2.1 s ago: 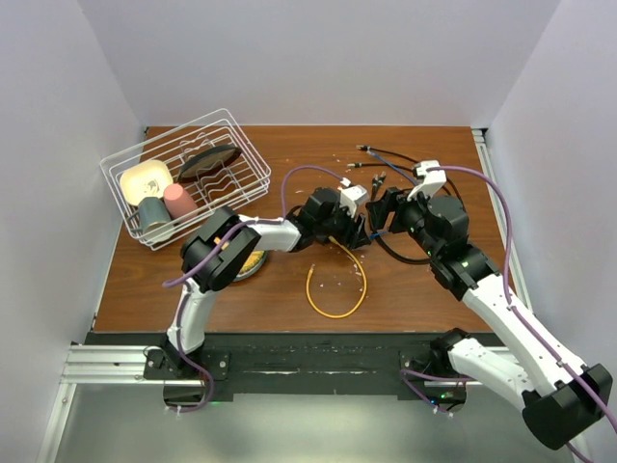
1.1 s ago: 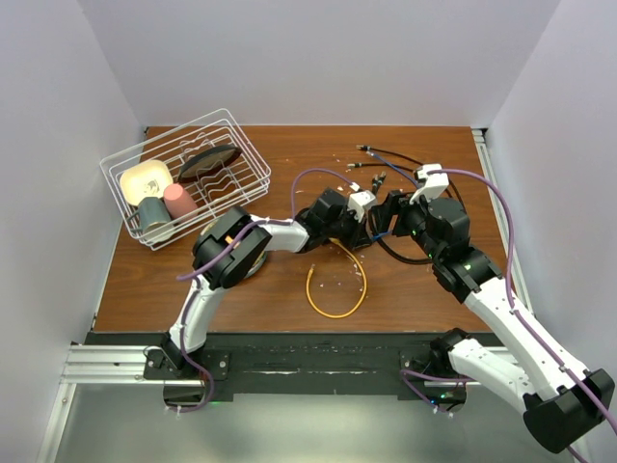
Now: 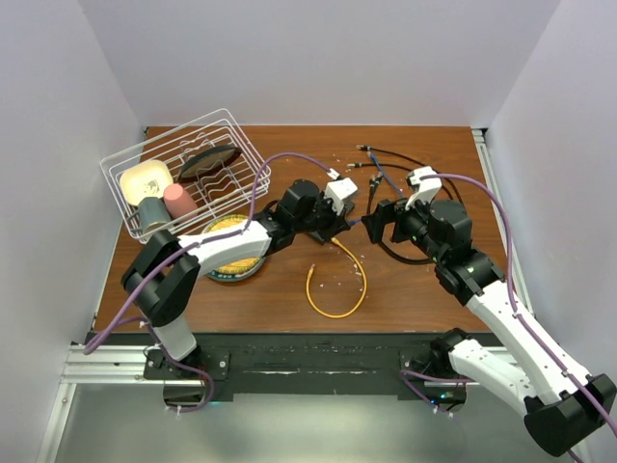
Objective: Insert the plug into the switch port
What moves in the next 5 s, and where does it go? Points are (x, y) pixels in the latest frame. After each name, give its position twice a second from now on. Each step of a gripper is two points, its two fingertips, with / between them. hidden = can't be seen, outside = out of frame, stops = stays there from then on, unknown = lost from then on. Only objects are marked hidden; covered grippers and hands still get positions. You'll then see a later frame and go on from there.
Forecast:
blue ethernet cable: (386, 197) (375, 196) (370, 201) (367, 207) (364, 213) (366, 216) (371, 236) (382, 248) stops
robot's left gripper: (348, 223)/(348, 224) (336, 218)/(337, 219) (336, 221)/(337, 222) (335, 220)/(335, 221) (335, 222)/(335, 223) (336, 224)/(336, 225) (330, 225)/(330, 226) (329, 223)/(330, 224) (330, 220)/(330, 221) (325, 209)/(330, 219) (293, 175)/(319, 197)
robot's right gripper: (363, 217)/(394, 208) (357, 222)/(386, 210) (351, 221)/(379, 206) (345, 222)/(372, 204) (338, 229)/(362, 210) (338, 230)/(350, 218) (338, 230)/(340, 229) (339, 229)/(339, 229) (340, 226)/(340, 226) stops

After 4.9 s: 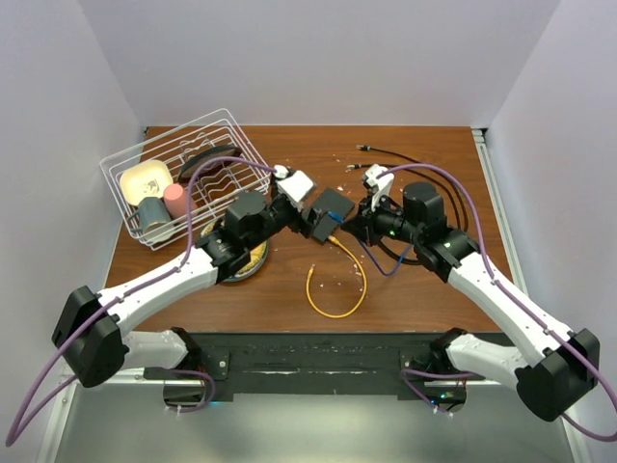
blue ethernet cable: (382, 249) (388, 244) (393, 243) (392, 244) (392, 245) (392, 246) (392, 244) (391, 244) (391, 245) (392, 245) (397, 251)
robot's left gripper: (303, 184)/(326, 207) (294, 180)/(316, 196) (320, 183)/(328, 201) (333, 189)/(333, 202) (348, 193)/(347, 198) (351, 198)/(351, 198) (352, 202)/(352, 203) (352, 202)/(352, 202) (352, 194)/(352, 209) (327, 175)/(340, 186) (296, 176)/(321, 183)
robot's right gripper: (342, 225)/(342, 225) (356, 216)/(356, 216) (361, 213)/(361, 213) (358, 215)/(359, 215) (357, 217)/(357, 217) (356, 219)/(358, 218) (349, 223)/(358, 215) (352, 219)/(353, 218) stops

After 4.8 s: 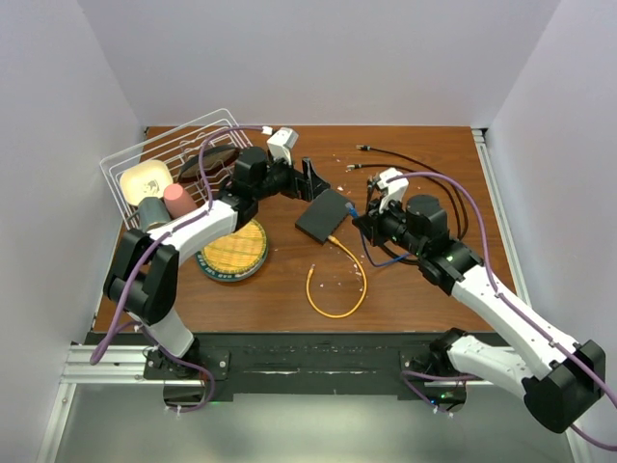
blue ethernet cable: (394, 246) (403, 260) (405, 259) (404, 261) (403, 264) (402, 266) stops
yellow ethernet cable: (338, 284) (338, 284) (338, 284) (338, 284) (335, 286) (334, 287) (334, 287) (333, 287) (331, 288) (327, 290) (323, 291)
robot's left gripper: (304, 176)/(328, 184) (292, 172)/(319, 178) (296, 175)/(321, 180) (310, 194)/(330, 200) (327, 198)/(343, 205) (328, 197)/(343, 204) (325, 200)/(338, 206) (325, 202)/(337, 207) (325, 205)/(335, 209) stops
robot's right gripper: (355, 219)/(355, 219) (354, 224)/(354, 224) (353, 227)/(353, 227) (356, 227)/(356, 227) (356, 237)/(356, 237) (348, 247)/(349, 247) (349, 246)/(349, 246) (346, 246)/(346, 246) (345, 246)/(346, 246) (344, 247)/(345, 247) (341, 250)/(342, 250)

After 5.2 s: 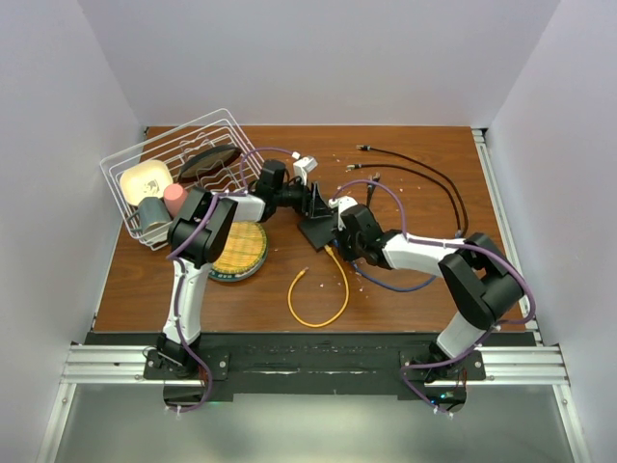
yellow ethernet cable: (322, 291) (322, 291) (318, 291) (307, 288) (306, 287) (308, 289) (309, 289) (308, 286) (310, 284) (310, 287) (315, 292)
robot's left gripper: (325, 209)/(333, 214) (325, 211)/(331, 215) (324, 211)/(330, 215) (321, 211)/(328, 215) (318, 213)/(325, 216) (315, 214)/(323, 217) (314, 213)/(322, 217) (312, 210)/(320, 214) (312, 209)/(321, 212) (312, 212)/(322, 216) (306, 215)/(323, 220)
robot's right gripper: (341, 250)/(342, 250) (341, 249)/(341, 249) (339, 248)/(339, 248) (330, 247)/(330, 247) (331, 246)/(331, 246) (330, 245)/(330, 245) (327, 243)/(327, 243) (327, 239)/(327, 239) (326, 238)/(327, 238) (328, 243)/(329, 243) (328, 248)/(330, 247)

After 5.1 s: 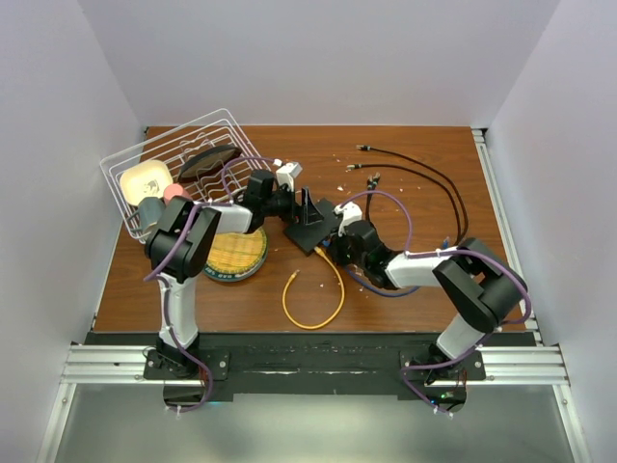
robot's left gripper: (306, 216)/(322, 220) (303, 217)/(320, 220) (293, 216)/(313, 220) (287, 200)/(308, 207) (287, 202)/(309, 209) (288, 204)/(309, 211) (288, 206)/(309, 213) (289, 206)/(310, 213) (290, 210)/(310, 218) stops
robot's right gripper: (328, 248)/(331, 247) (327, 245)/(344, 241) (326, 221)/(356, 216) (349, 187)/(379, 189) (360, 186)/(379, 190) (366, 187)/(376, 189) (372, 187)/(372, 187) (373, 178)/(373, 178) (364, 188)/(369, 189) (360, 200)/(366, 201) (367, 198)/(367, 198)

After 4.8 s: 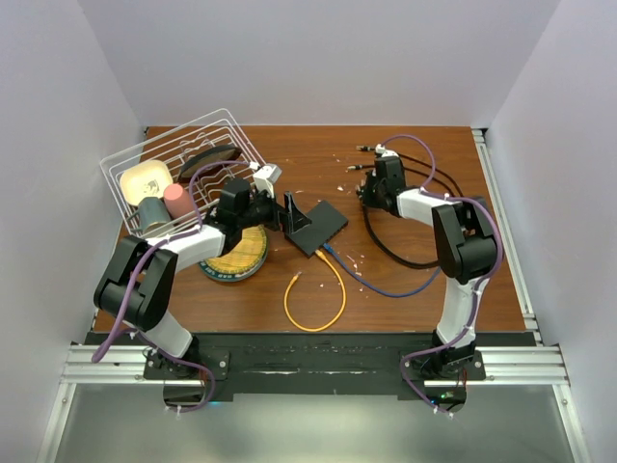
black ethernet cable: (409, 213) (410, 213) (401, 218) (400, 219) (401, 220) (400, 223) (395, 228) stops
robot's left gripper: (290, 212)/(310, 220) (295, 208)/(314, 214) (310, 201)/(324, 202) (321, 190)/(334, 190) (332, 191)/(340, 191) (338, 196)/(338, 196) (322, 202)/(322, 202) (316, 194)/(316, 194) (316, 194)/(316, 194) (317, 195)/(317, 195) (305, 196)/(323, 193)
robot's right gripper: (364, 199)/(364, 199) (364, 188)/(364, 188) (342, 210)/(342, 210) (342, 211)/(342, 211) (343, 213)/(343, 213) (344, 220)/(345, 220) (332, 211)/(355, 205) (322, 214)/(339, 208) (321, 218)/(330, 215) (321, 218)/(322, 218) (328, 217)/(328, 217)

